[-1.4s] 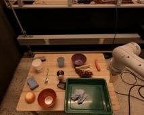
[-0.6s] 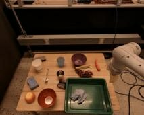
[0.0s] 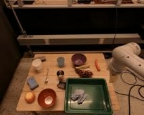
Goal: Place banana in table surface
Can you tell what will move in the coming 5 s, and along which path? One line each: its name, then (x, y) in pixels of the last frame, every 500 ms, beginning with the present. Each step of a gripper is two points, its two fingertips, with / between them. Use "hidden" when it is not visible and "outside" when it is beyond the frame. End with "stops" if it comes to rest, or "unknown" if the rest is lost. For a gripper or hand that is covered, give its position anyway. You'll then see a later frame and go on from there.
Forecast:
robot's right gripper: (110, 82)/(107, 68) (110, 82)/(107, 68) (108, 74)/(107, 61) (102, 61)/(103, 50) (102, 60)/(102, 49) (90, 68)/(90, 57) (87, 68)/(88, 58) (89, 66)/(89, 57) (88, 69)/(88, 60) (87, 69)/(87, 62) (86, 66)/(86, 64)

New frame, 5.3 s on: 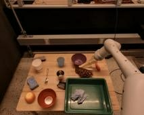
yellow banana peel: (87, 65) (92, 56) (98, 47) (98, 48) (95, 56) (91, 60) stops
robot's right gripper: (89, 62)/(89, 61) (96, 50)/(96, 50) (103, 44)/(103, 43) (103, 44)/(103, 43) (98, 54)/(98, 54) (94, 60)/(94, 59) (94, 60)/(94, 59) (94, 60)/(94, 59) (94, 60)/(94, 59) (93, 62)/(95, 58) (93, 64)/(96, 55)

